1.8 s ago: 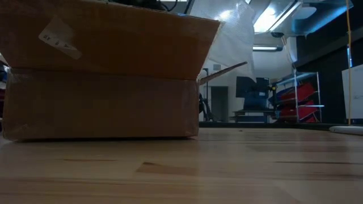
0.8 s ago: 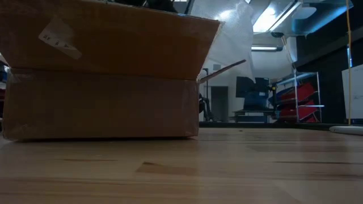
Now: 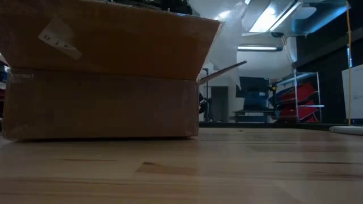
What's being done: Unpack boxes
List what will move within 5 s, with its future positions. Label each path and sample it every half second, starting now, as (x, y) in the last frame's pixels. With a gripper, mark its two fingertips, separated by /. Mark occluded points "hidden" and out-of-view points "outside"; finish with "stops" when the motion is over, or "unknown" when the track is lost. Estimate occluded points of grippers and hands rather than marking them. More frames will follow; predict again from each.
clear bubble wrap sheet: (206, 42) (206, 41) (211, 40) (190, 44) (175, 52) (167, 58) (166, 62) stops
left gripper: (187, 45)/(196, 42) (184, 45)/(193, 42) (176, 42)/(184, 40) (153, 45)/(162, 42) (135, 47)/(144, 44) (124, 49)/(133, 46) (122, 53)/(134, 50) (122, 56)/(137, 54) (122, 60)/(139, 57) (122, 64)/(139, 62) (120, 66)/(137, 63)
right gripper: outside outside outside outside outside outside outside outside (163, 29)/(177, 29) (171, 31)/(186, 31) (170, 41)/(185, 41)

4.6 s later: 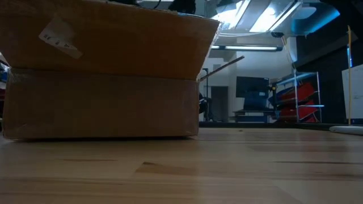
open cardboard box: (105, 73) (105, 73) (105, 73) (108, 72) (115, 72) (122, 71) (128, 72) (135, 73) (139, 73) (143, 73) (144, 73)
clear bubble wrap sheet: (166, 63) (166, 63) (166, 63) (168, 64) (174, 64) (180, 65) (186, 66) (191, 66) (193, 66) stops
left gripper: (122, 65)/(139, 62) (120, 66)/(137, 63) (118, 67)/(135, 65) (117, 68)/(134, 65) (118, 68)/(135, 65) (119, 68)/(136, 65) (120, 68)/(137, 65) (122, 68)/(139, 65) (124, 67)/(141, 64) (127, 66)/(144, 63) (131, 62)/(148, 59)
right gripper: (173, 31)/(187, 31) (170, 43)/(185, 43) (166, 55)/(183, 55) (164, 66)/(181, 66) (164, 76)/(181, 76) (164, 86)/(181, 86) (167, 90)/(184, 90) (170, 93)/(187, 93) (169, 80)/(186, 80) (168, 63)/(185, 63) (159, 23)/(177, 24)

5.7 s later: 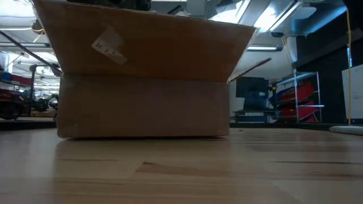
right gripper: outside outside (149, 2)/(167, 6) (149, 0)/(165, 4) (159, 8)/(175, 9) (167, 15)/(183, 15) (155, 10)/(171, 15) (150, 9)/(166, 15) (156, 21)/(175, 25) (157, 27)/(176, 29) (155, 31)/(174, 33)

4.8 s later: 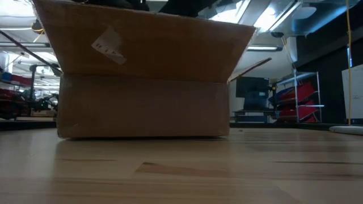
left gripper: (133, 62)/(150, 60) (133, 68)/(150, 65) (133, 68)/(150, 65) (133, 68)/(150, 65) (131, 67)/(148, 64) (129, 66)/(146, 63) (126, 65)/(143, 62) (124, 66)/(141, 63) (122, 68)/(139, 65) stops
right gripper: (153, 28)/(173, 31) (159, 34)/(176, 37) (162, 37)/(179, 40) (164, 42)/(181, 45) (165, 27)/(179, 28) (165, 11)/(176, 10) (169, 16)/(181, 15) (171, 47)/(188, 47) (167, 71)/(184, 71) (164, 88)/(181, 88) (167, 93)/(184, 93)

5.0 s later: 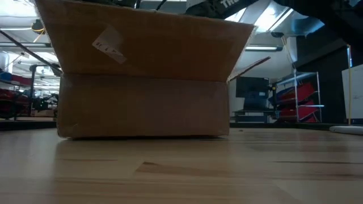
clear bubble wrap sheet: (194, 66) (193, 66) (194, 66) (194, 66) (192, 66) (184, 67) stops
left gripper: (119, 68)/(136, 65) (119, 68)/(136, 65) (119, 68)/(136, 65) (119, 68)/(136, 65) (119, 68)/(136, 65) (119, 68)/(136, 65) (119, 68)/(136, 65) (119, 68)/(136, 65) (119, 68)/(136, 65) (120, 70)/(137, 67) (123, 76)/(140, 73)
right gripper: (167, 93)/(184, 93) (167, 96)/(184, 96) (162, 71)/(179, 71) (162, 71)/(179, 71) (166, 85)/(183, 85) (168, 91)/(185, 91) (171, 75)/(188, 75) (167, 36)/(189, 39) (150, 8)/(178, 22) outside outside

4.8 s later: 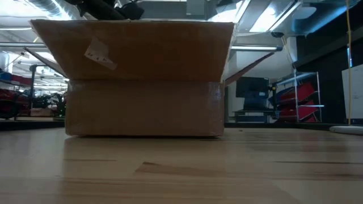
left gripper: (122, 74)/(139, 71) (125, 78)/(142, 76) (128, 82)/(145, 79) stops
right gripper: outside outside (163, 23)/(201, 23) (157, 34)/(187, 37) (160, 54)/(184, 55) (164, 71)/(184, 71) (164, 71)/(184, 71) (167, 71)/(187, 71) (172, 71)/(191, 71) stops

